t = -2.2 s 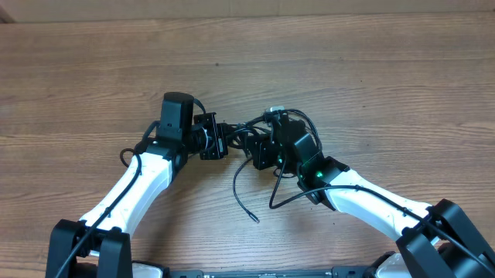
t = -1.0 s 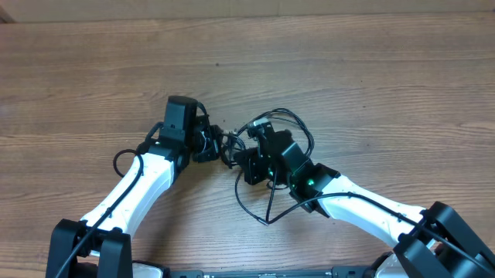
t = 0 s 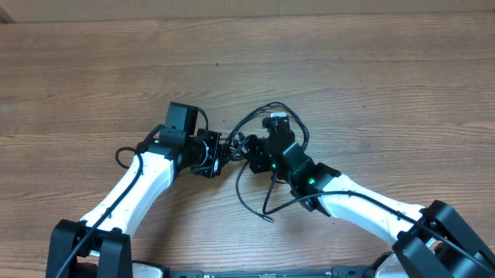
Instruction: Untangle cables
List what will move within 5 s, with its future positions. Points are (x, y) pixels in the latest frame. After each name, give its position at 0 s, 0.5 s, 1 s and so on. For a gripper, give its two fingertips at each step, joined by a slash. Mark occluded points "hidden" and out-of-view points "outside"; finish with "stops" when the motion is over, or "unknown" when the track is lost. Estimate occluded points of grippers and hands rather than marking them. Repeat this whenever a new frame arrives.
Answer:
black cable with black plugs: (265, 137) (265, 135) (264, 135) (258, 135) (251, 136) (251, 135) (256, 133) (259, 131) (257, 125) (251, 124) (242, 113)
black cable with wide USB plug: (267, 139) (267, 137) (265, 137) (260, 137) (253, 139) (253, 137) (257, 136) (259, 133) (259, 128) (252, 126) (244, 117)
black cable with slim silver plugs: (262, 149) (262, 148) (261, 147) (257, 147) (252, 148) (252, 147) (255, 146) (258, 142) (258, 136) (254, 134) (248, 128)
robot's left gripper: (233, 155)/(233, 155) (237, 134)/(237, 133) (229, 125)/(228, 124) (210, 132)/(210, 131) (188, 156)/(188, 156) (194, 160)/(194, 160) (223, 134)/(223, 134) (227, 138)/(227, 138) (226, 132)/(226, 132) (206, 125)/(206, 125) (210, 107)/(210, 107)
robot's right gripper: (251, 143)/(251, 143) (247, 149)/(247, 149) (240, 154)/(240, 154) (237, 156)/(237, 156) (227, 163)/(246, 152) (228, 163)/(247, 152) (228, 164)/(247, 153) (247, 156)/(271, 152) (259, 151)/(283, 151) stops

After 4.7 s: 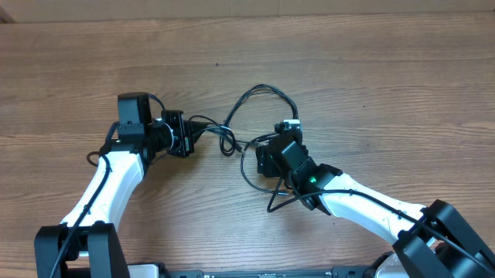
black cable with black plugs: (247, 124) (238, 107) (231, 113) (222, 127) (216, 135) stops
black cable with wide USB plug: (249, 126) (241, 111) (234, 117) (226, 129) (221, 136) stops
black cable with slim silver plugs: (251, 134) (245, 124) (239, 127) (232, 136) (228, 141) stops
robot's left gripper: (206, 125)/(206, 125) (211, 86)/(211, 86) (170, 120)/(170, 120) (143, 164)/(143, 163) (137, 200)/(141, 164) (110, 179)/(127, 141) (106, 162)/(138, 134) (113, 143)/(153, 136) stops
robot's right gripper: (260, 151)/(285, 151) (260, 151)/(285, 151) (260, 151)/(285, 151) (259, 151)/(285, 150) (259, 151)/(285, 150) (258, 151)/(286, 150) (254, 150)/(287, 149) (252, 150)/(286, 151) (239, 151)/(269, 157) (224, 138)/(243, 147) (217, 135)/(230, 159)

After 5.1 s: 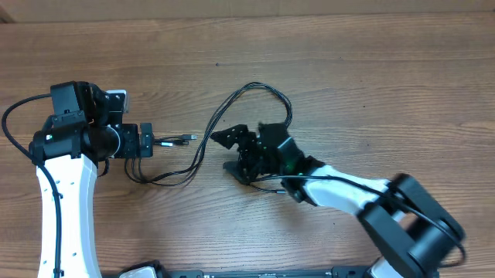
black cable with black plugs: (214, 135) (214, 135) (214, 135) (214, 135) (214, 135) (214, 136) (214, 136) (214, 137) (224, 123) (241, 98) (258, 73)
black cable with wide USB plug: (218, 136) (218, 136) (218, 136) (218, 136) (218, 136) (218, 136) (217, 137) (217, 137) (213, 135) (208, 131) (202, 127)
black cable with slim silver plugs: (225, 141) (225, 141) (225, 141) (225, 141) (225, 141) (225, 141) (224, 142) (224, 142) (221, 145) (216, 150) (211, 156)
robot's right gripper: (213, 138)/(225, 163) (209, 150)/(218, 172) (205, 151)/(211, 169) (201, 156)/(207, 172) (196, 157)/(200, 168) (198, 161)/(199, 164) (198, 162)/(199, 164) (195, 165)/(195, 165) (214, 146)/(214, 146) (242, 106)/(242, 106) (275, 29)/(275, 29)

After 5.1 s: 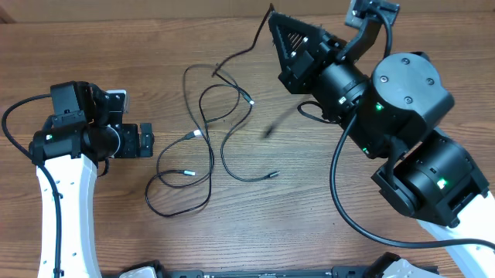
black cable with black plugs: (261, 68) (273, 63) (308, 59) (300, 63) (302, 64) (366, 50) (368, 47) (369, 45) (395, 54) (432, 71) (441, 79)
black cable with wide USB plug: (201, 126) (207, 129) (220, 134) (227, 133) (230, 131) stops
robot's right gripper: (280, 25)/(280, 25) outside outside (295, 22)/(295, 22) outside outside outside outside (447, 20)/(447, 20) outside (493, 71)/outside

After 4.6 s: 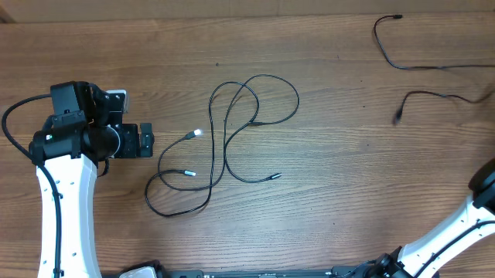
black cable with black plugs: (439, 74) (441, 80) (442, 81) (442, 81) (442, 81) (442, 81) (442, 80) (441, 77) (448, 74) stops
robot's right gripper: outside (487, 74)/outside outside (462, 60)/outside (438, 95)/(471, 117) (428, 103)/(459, 124) (424, 101)/(454, 121) (428, 93)/(457, 113) (457, 87)/(484, 109) (475, 88)/outside (460, 88)/(483, 114)

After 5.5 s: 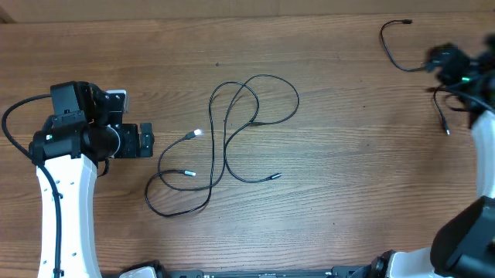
black cable with wide USB plug: (230, 131) (230, 131) (230, 131) (230, 131) (230, 131) (230, 131) (230, 131) (232, 133) (235, 134) (244, 131) (271, 113)
black cable with slim silver plugs: (214, 156) (214, 156) (214, 156) (214, 156) (214, 156) (214, 156) (214, 156) (214, 156) (215, 156) (217, 155) (226, 151)
robot's right gripper: (429, 52)/(459, 74) (309, 76)/(340, 83) (251, 108)/(281, 112) (221, 107)/(251, 109) (214, 105)/(242, 111) (218, 103)/(241, 110) (226, 105)/(236, 109) (232, 110)/(232, 110) (234, 115)/(234, 115) (248, 91)/(248, 91) (292, 64)/(292, 64)

